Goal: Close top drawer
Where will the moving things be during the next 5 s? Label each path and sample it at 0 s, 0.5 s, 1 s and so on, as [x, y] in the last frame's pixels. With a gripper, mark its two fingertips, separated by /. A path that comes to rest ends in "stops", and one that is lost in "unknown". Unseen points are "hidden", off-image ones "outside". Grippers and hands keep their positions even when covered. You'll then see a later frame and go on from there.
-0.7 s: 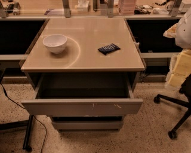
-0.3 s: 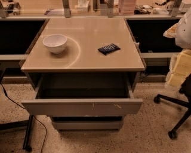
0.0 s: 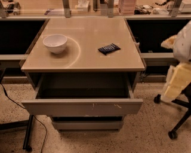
gray top drawer: [83, 96] [83, 96] [83, 96] [83, 96] [83, 96] [83, 96] [83, 96] [83, 95] [83, 91] [83, 87] [83, 86]
robot gripper with yellow fingers: [162, 45]/[164, 100] [150, 73]/[148, 127] [144, 89]/[140, 136] [141, 99]/[135, 130] [135, 110]/[134, 115] [131, 111]/[131, 114] [126, 109]/[126, 110] [121, 104]/[121, 106] [116, 99]/[116, 100] [114, 95]/[114, 97] [111, 92]/[111, 94]

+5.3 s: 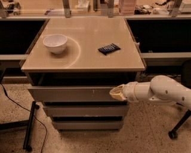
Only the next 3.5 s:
robot gripper with yellow fingers: [110, 92]/[110, 94] [106, 90]/[106, 92] [113, 89]/[113, 91] [127, 88]/[127, 90] [131, 87]/[131, 89] [130, 86]/[130, 88] [144, 80]/[130, 93] [158, 74]/[130, 98]

